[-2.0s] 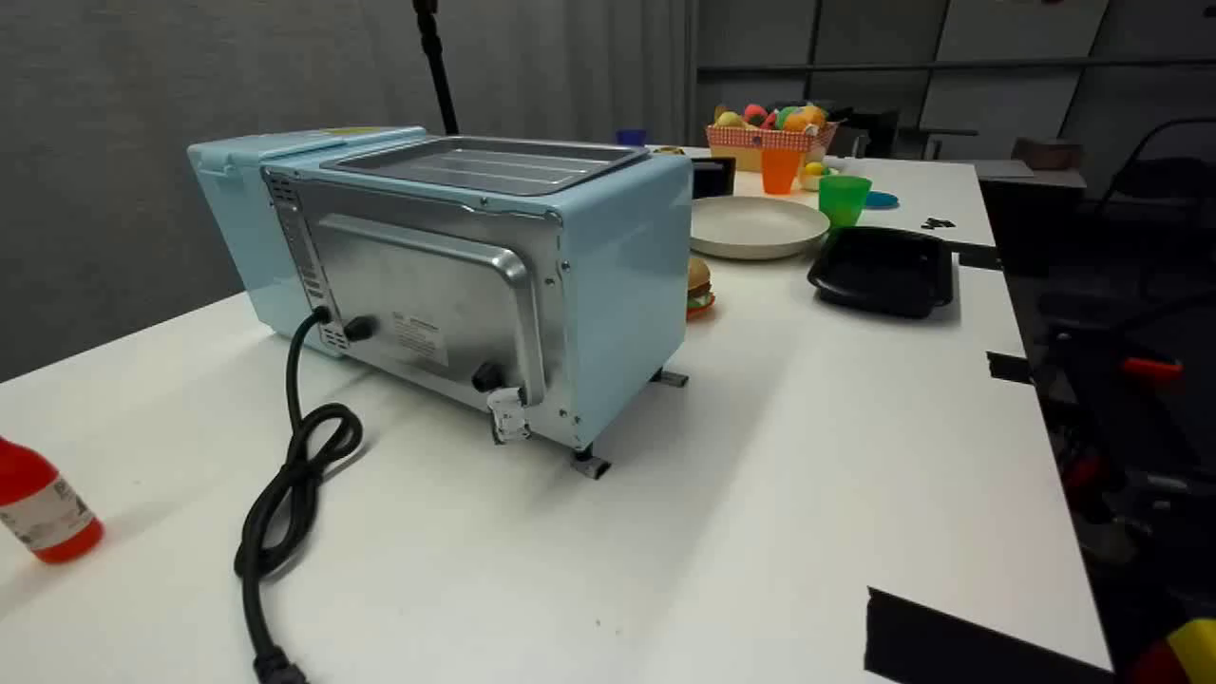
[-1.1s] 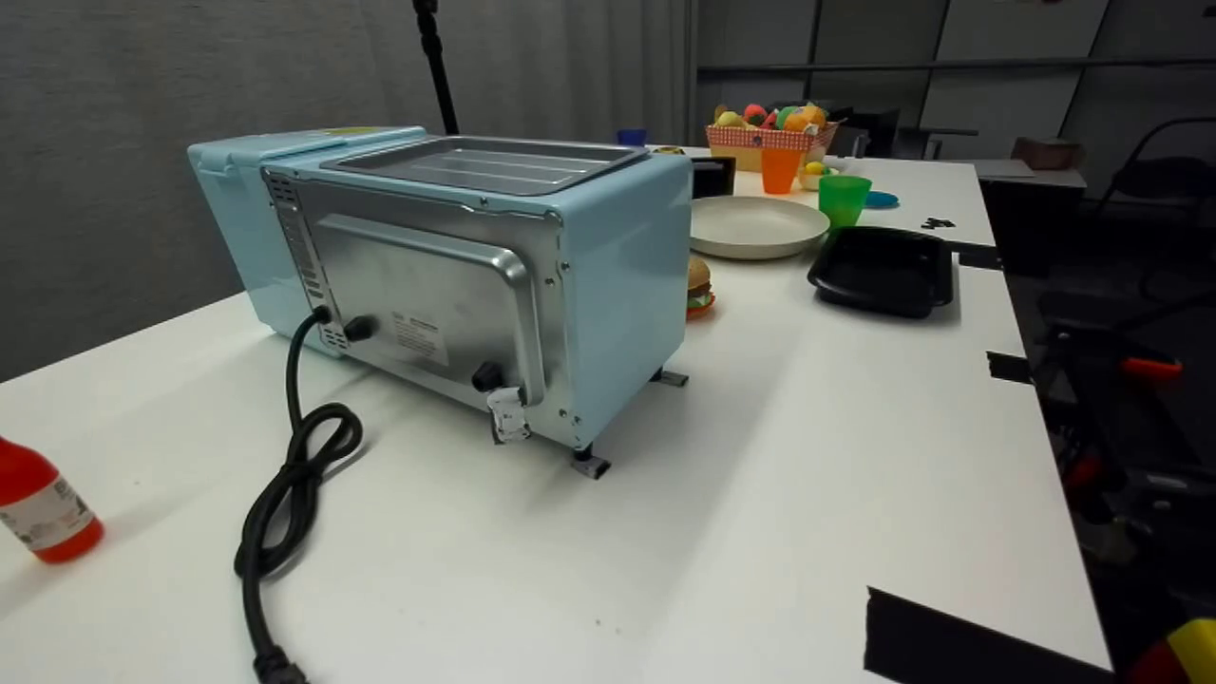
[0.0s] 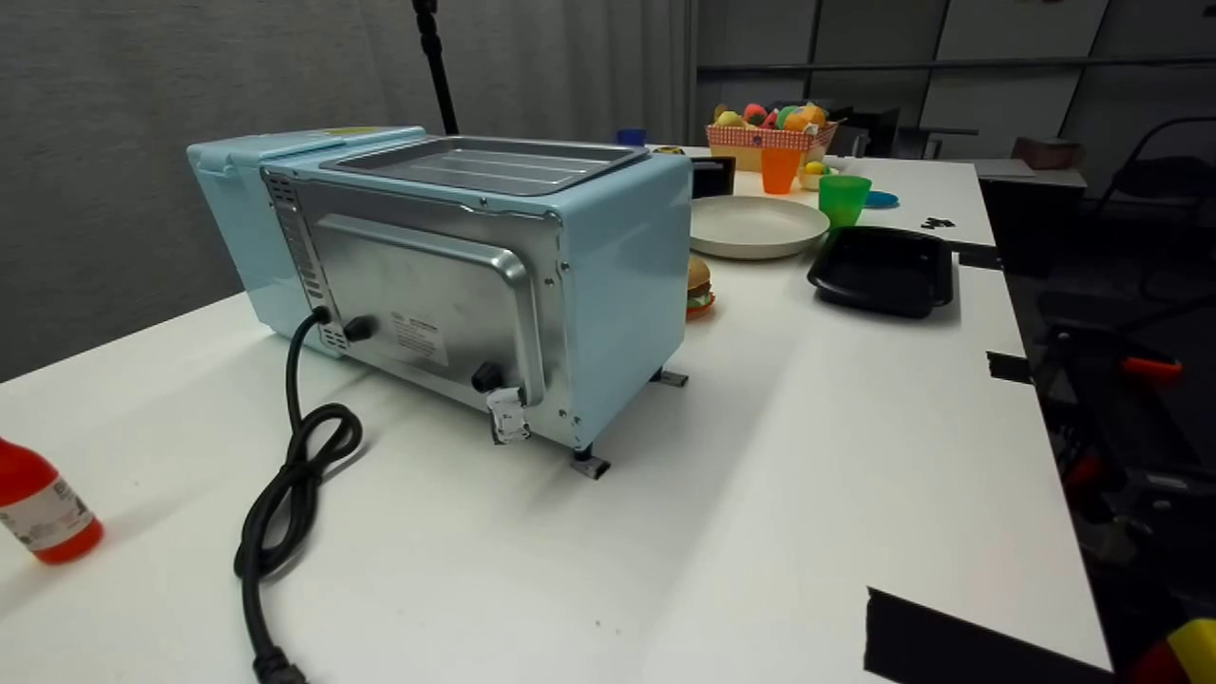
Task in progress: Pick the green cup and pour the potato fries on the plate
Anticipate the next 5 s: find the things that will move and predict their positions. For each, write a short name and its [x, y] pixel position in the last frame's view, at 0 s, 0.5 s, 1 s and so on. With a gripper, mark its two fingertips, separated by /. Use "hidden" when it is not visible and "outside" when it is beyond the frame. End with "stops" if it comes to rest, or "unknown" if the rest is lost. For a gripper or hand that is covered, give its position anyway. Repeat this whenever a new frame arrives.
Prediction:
gripper: outside outside outside outside [943, 32]/[900, 34] [920, 68]/[876, 76] [897, 88]/[856, 102] [894, 89]/[853, 104] [892, 90]/[851, 105] [881, 107]/[839, 122] [870, 130]/[827, 147]

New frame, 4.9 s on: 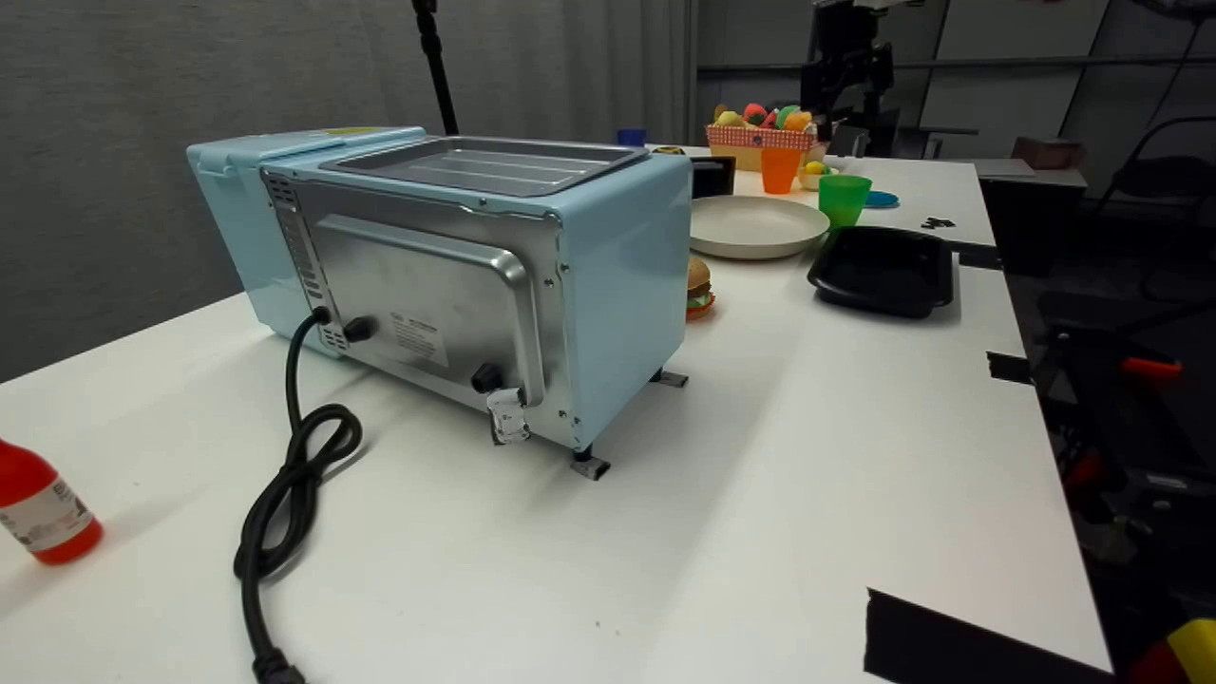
green plastic cup: [844, 201] [844, 201] [844, 201] [844, 202] [844, 203] [830, 200] [825, 200] [816, 172] [807, 144] [762, 127] [719, 118]
gripper: [871, 124]/[829, 140] [868, 140]/[825, 158] [851, 158]/[810, 176] [839, 177]/[800, 197] [832, 194]/[797, 212] [819, 207]/[807, 214] [812, 202]/[810, 203] [825, 168]/[822, 169] [796, 145]/[793, 146] [738, 124]/[735, 125] [704, 119]/[702, 119]

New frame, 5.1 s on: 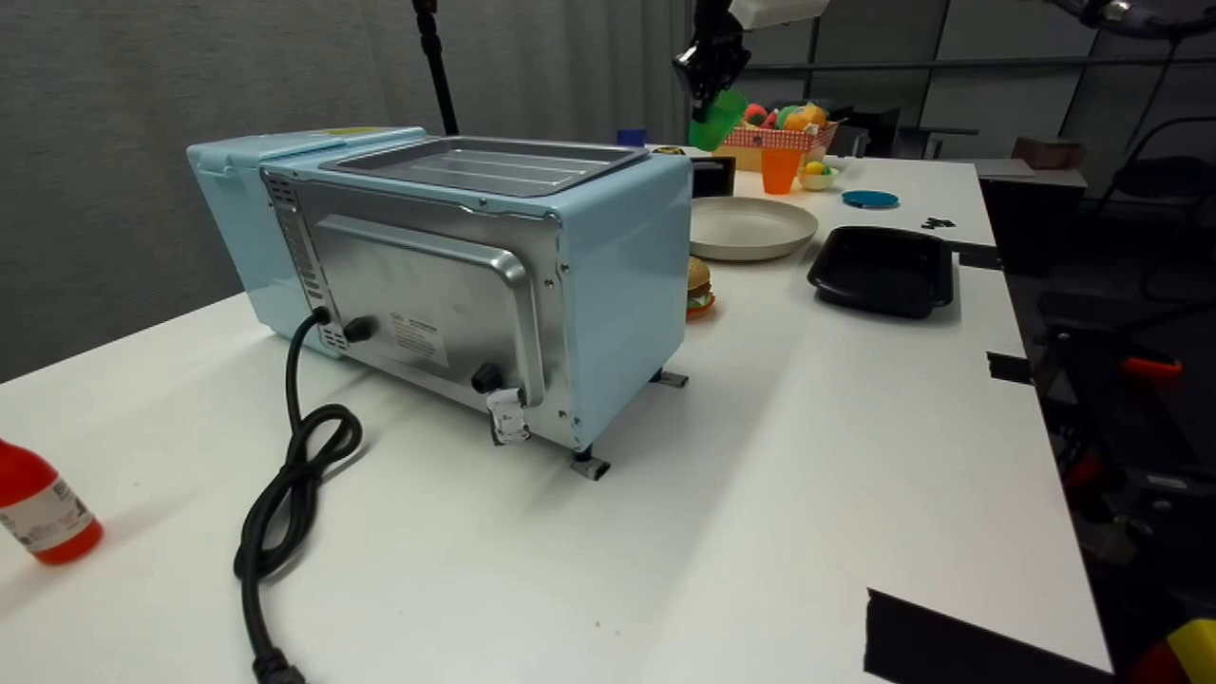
green plastic cup: [716, 120] [704, 119] [714, 105] [716, 85] [716, 65] [708, 43] [694, 16] [689, 5] [683, 0] [680, 11] [695, 50]
yellow potato fries: hidden hidden hidden hidden [730, 80] [722, 60] [713, 67] [729, 174] [736, 232] stops
gripper: [701, 120]/[698, 120] [685, 119]/[682, 120] [695, 104]/[692, 104] [701, 88]/[698, 89] [697, 73]/[694, 73] [693, 58]/[690, 58] [669, 5]/[666, 6] outside outside outside [674, 47]/[672, 46]

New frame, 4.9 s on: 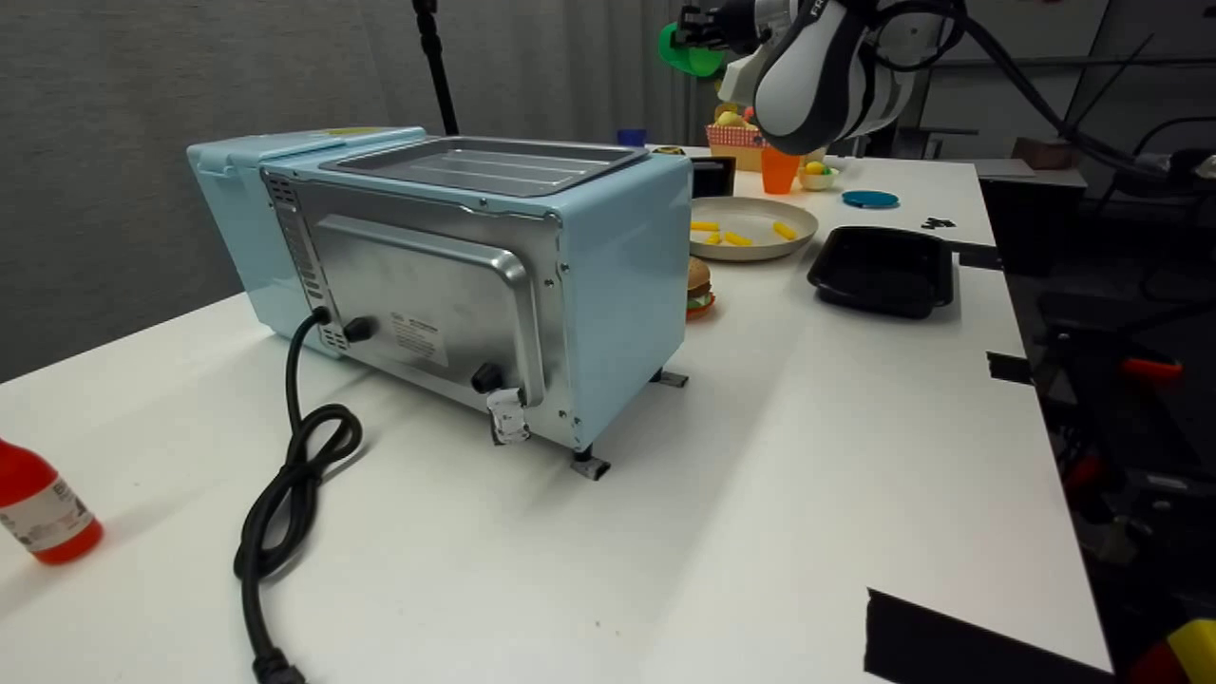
green plastic cup: [693, 49] [699, 53] [718, 59] [743, 76] [785, 126] [801, 144] [816, 163] [827, 179] [830, 190] [833, 200] [834, 201]
gripper: [672, 42]/[669, 41] [679, 41]/[676, 40] [684, 48]/[681, 47] [725, 61]/[722, 60] [769, 120]/[766, 120] [819, 114]/[815, 114] [815, 159]/[811, 159] [812, 179]/[809, 179] [818, 190]/[815, 190] [825, 189]/[806, 193] [837, 178]/[793, 187]

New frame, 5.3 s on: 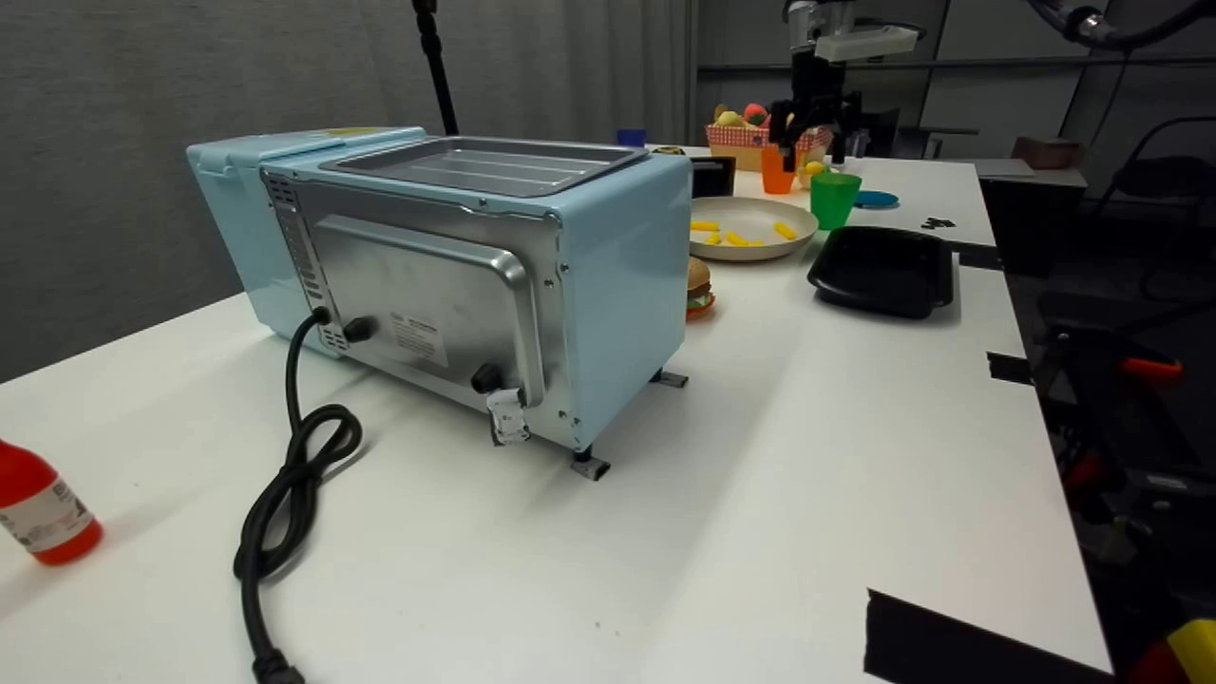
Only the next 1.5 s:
gripper: [838, 162]/[793, 172] [823, 133]/[784, 142] [815, 120]/[781, 129] [818, 119]/[784, 127]

